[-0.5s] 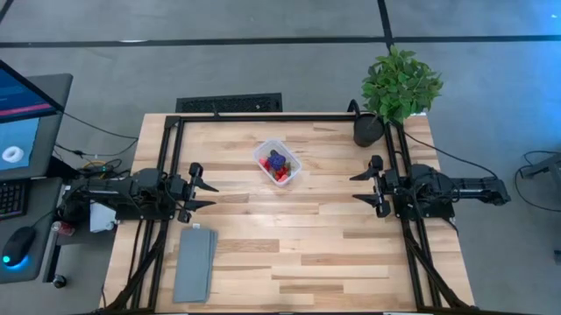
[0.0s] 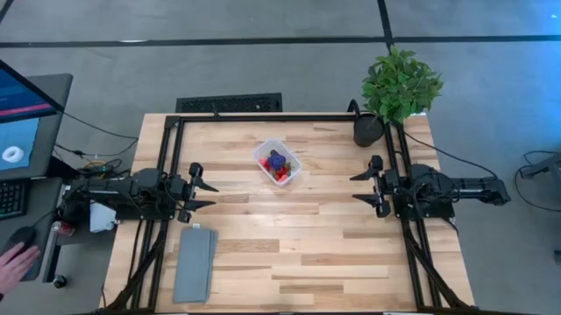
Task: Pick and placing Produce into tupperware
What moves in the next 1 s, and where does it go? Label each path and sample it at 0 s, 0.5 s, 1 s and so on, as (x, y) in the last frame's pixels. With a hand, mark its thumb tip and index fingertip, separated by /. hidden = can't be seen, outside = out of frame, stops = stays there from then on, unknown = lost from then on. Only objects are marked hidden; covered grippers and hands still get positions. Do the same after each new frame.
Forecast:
human hand: (1, 257)/(22, 243) (0, 246)/(18, 231) (0, 248)/(6, 234)

